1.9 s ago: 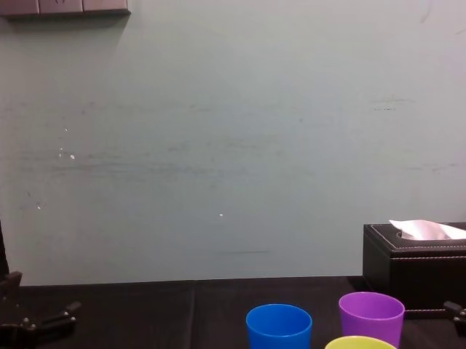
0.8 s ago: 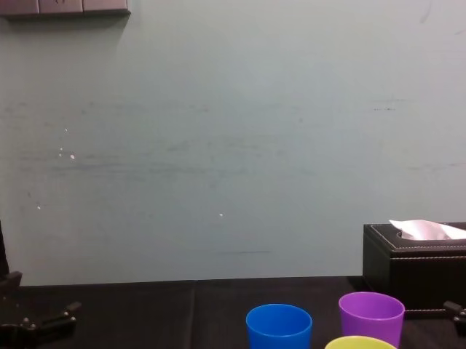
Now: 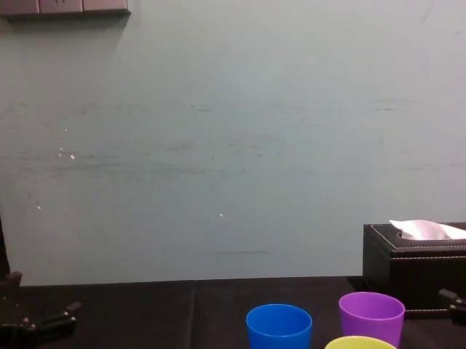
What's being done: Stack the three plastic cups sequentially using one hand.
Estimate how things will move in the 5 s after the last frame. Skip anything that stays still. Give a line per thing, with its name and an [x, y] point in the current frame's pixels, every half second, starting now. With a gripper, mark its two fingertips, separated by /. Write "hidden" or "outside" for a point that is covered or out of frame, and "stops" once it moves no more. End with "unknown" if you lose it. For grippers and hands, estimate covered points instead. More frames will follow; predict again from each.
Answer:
yellow plastic cup: [359, 348] [359, 348] [359, 348] [359, 348] [359, 348] [359, 348] [359, 348] [359, 348] [363, 348] [356, 290] [320, 250]
right gripper: [441, 296]/[465, 280] [449, 332]/[465, 317] outside outside outside outside outside outside outside [317, 276]/[368, 246] [285, 251]/[333, 224]

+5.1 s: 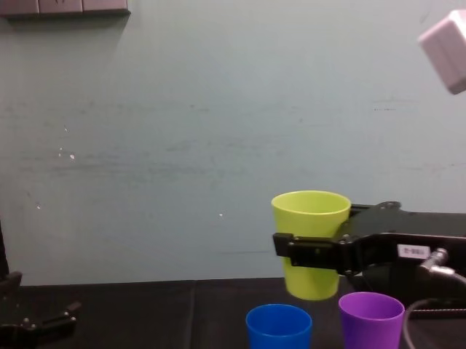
yellow plastic cup: [311, 244] [286, 255] [274, 269] [273, 281] [273, 293] [274, 307] [277, 327] [279, 339] stops
right gripper: [277, 244]/[325, 219] [254, 255]/[299, 230] [243, 270]/[287, 244] [241, 279]/[284, 252] [240, 287]/[284, 258] [244, 291]/[289, 261] [268, 282]/[316, 248] [306, 293]/[357, 261] [366, 333]/[421, 313] [373, 348]/[432, 334] [361, 348]/[420, 332]

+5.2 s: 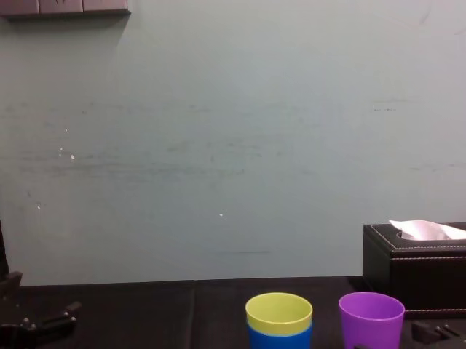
purple plastic cup: [371, 337] [371, 337] [372, 336] [376, 327] [375, 290] [352, 236] [297, 226] [280, 240] [277, 256] [274, 272] [273, 282]
right gripper: [357, 348]/[415, 332] [346, 344]/[398, 324] [341, 340]/[388, 319] [347, 330]/[392, 311] [345, 292]/[391, 272] [323, 235]/[367, 216] [269, 225]/[311, 205] [251, 239]/[294, 219] [248, 256]/[291, 235] [245, 272]/[288, 251] [244, 284]/[287, 261]

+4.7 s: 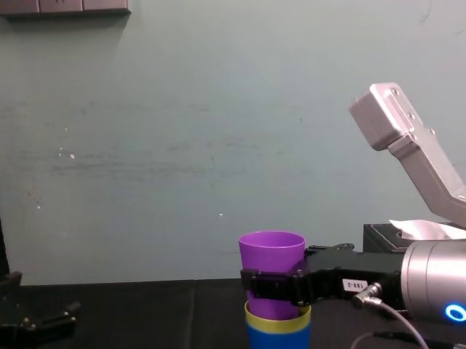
purple plastic cup: [273, 278] [274, 285] [275, 292] [278, 322] [279, 328] stops
right gripper: [244, 279]/[287, 257] [245, 287]/[288, 264] [245, 294]/[288, 270] [250, 287]/[301, 261] [301, 270]/[358, 250] [354, 307]/[415, 288] [373, 344]/[435, 326] [372, 348]/[435, 332] stops

